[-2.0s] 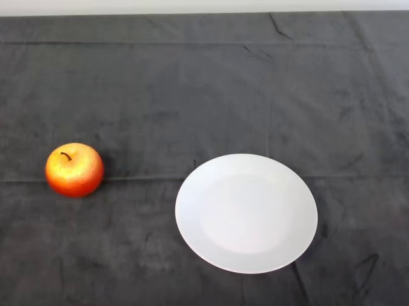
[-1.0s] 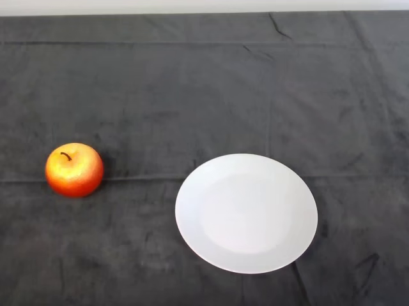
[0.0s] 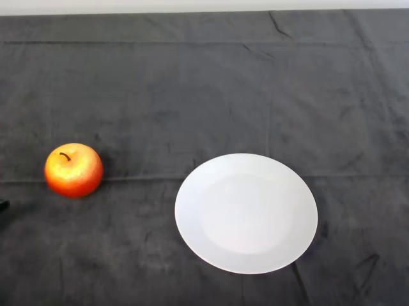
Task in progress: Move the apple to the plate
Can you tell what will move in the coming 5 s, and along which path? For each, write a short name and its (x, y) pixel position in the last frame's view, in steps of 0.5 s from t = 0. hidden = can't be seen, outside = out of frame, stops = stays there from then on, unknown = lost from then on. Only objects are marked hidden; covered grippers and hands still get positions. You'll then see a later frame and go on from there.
red-yellow apple: (73, 170) (73, 170) (73, 170) (73, 170) (82, 171) (99, 174) (113, 178) (123, 157) (139, 139) (204, 156) (247, 158)
robot's left hand: outside outside (43, 191) (60, 191) (84, 167) (103, 169) (127, 178) (137, 158) (153, 137) (219, 154) (263, 160)

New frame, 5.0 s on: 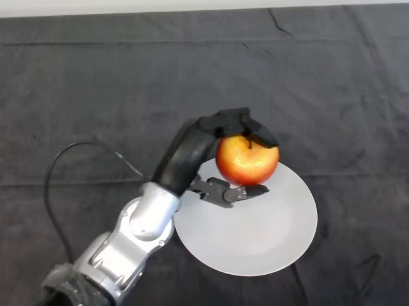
red-yellow apple: (247, 158) (243, 184) stops
robot's left hand: (263, 160) (259, 190) (257, 186) (231, 164) (177, 161) (92, 128) outside outside outside outside outside

